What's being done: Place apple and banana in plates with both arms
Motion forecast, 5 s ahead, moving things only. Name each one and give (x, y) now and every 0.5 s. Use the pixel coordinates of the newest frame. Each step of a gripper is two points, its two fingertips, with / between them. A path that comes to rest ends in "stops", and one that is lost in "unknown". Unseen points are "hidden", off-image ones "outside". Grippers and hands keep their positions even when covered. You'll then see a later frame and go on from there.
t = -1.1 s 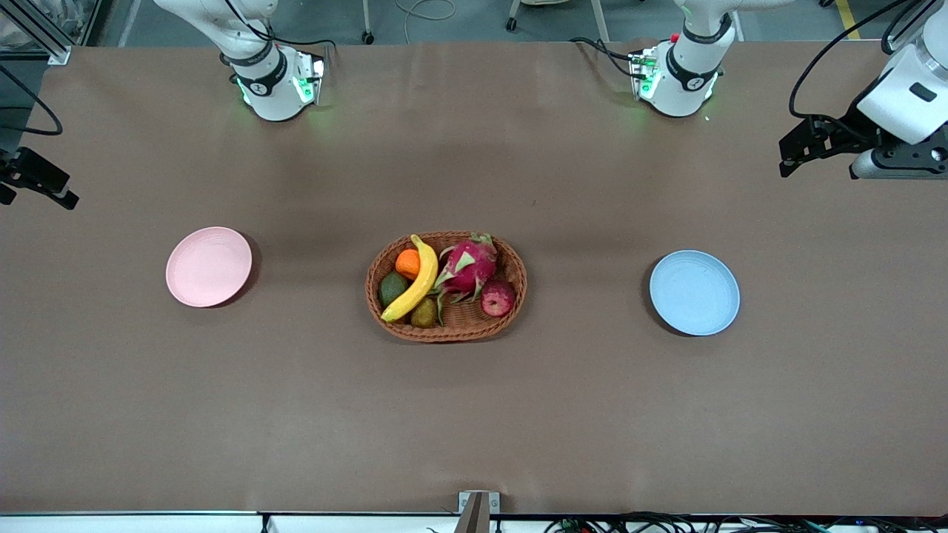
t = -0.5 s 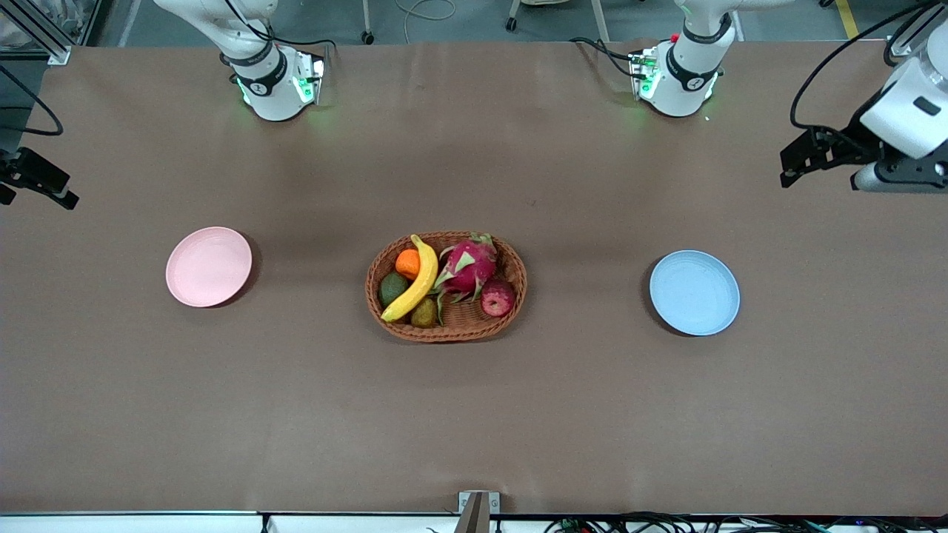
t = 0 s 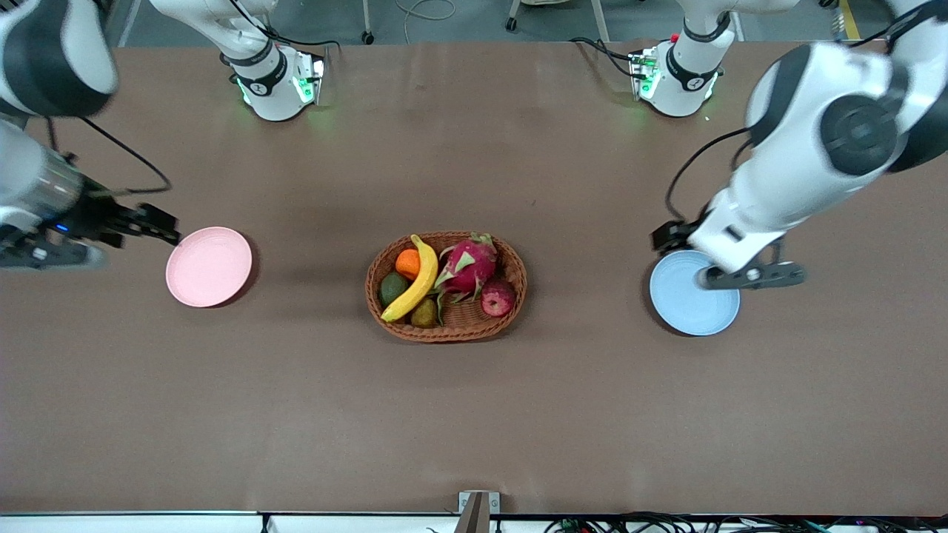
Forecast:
yellow banana: (416, 280) (416, 280) (416, 280) (416, 280) (416, 280) (415, 282) (366, 286) (242, 293) (189, 276) (190, 266) (207, 264)
red apple: (498, 299) (498, 299) (498, 299) (498, 299) (498, 299) (507, 303) (562, 307) (659, 302) (688, 303) stops
robot's left gripper: (661, 253)/(715, 250) (557, 288)/(600, 274) (507, 305)/(540, 281) (486, 310)/(513, 283) (484, 306)/(508, 281) (483, 311)/(506, 287) (566, 319)/(591, 290) (667, 313)/(694, 289) (682, 311)/(709, 289) (677, 314)/(707, 290) (703, 313)/(738, 287)
robot's right gripper: (136, 247)/(188, 245) (311, 273)/(354, 282) (374, 276)/(411, 292) (395, 288)/(423, 304) (406, 287)/(428, 301) (408, 292)/(422, 301) (385, 297)/(400, 306) (237, 309)/(254, 314) (177, 282)/(192, 282) (197, 267)/(213, 266) (188, 267)/(215, 267)

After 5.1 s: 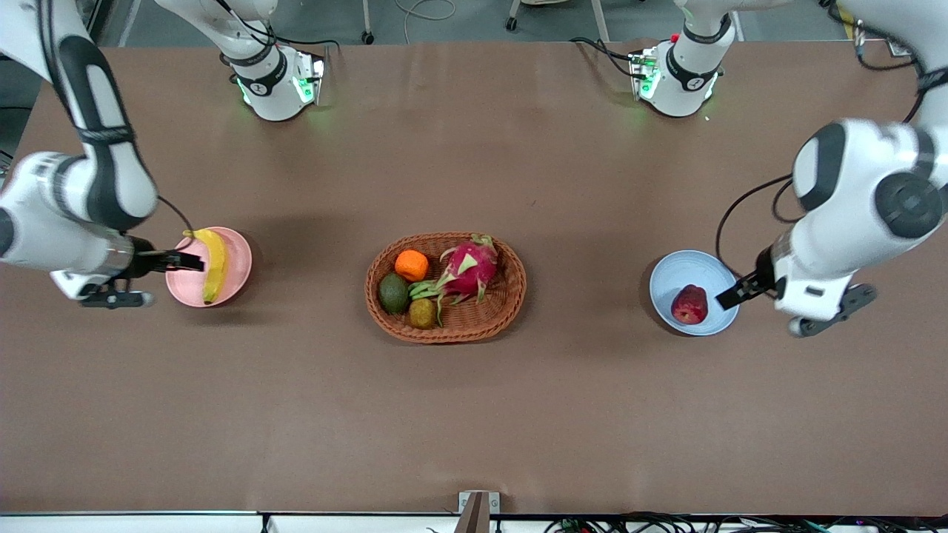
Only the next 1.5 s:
robot's left gripper: (722, 303)/(761, 279) (776, 238)/(833, 224) (767, 197)/(830, 191) (766, 184)/(829, 180)
robot's right gripper: (167, 268)/(201, 267) (27, 256)/(82, 253) (29, 245)/(82, 253) (12, 241)/(70, 246)

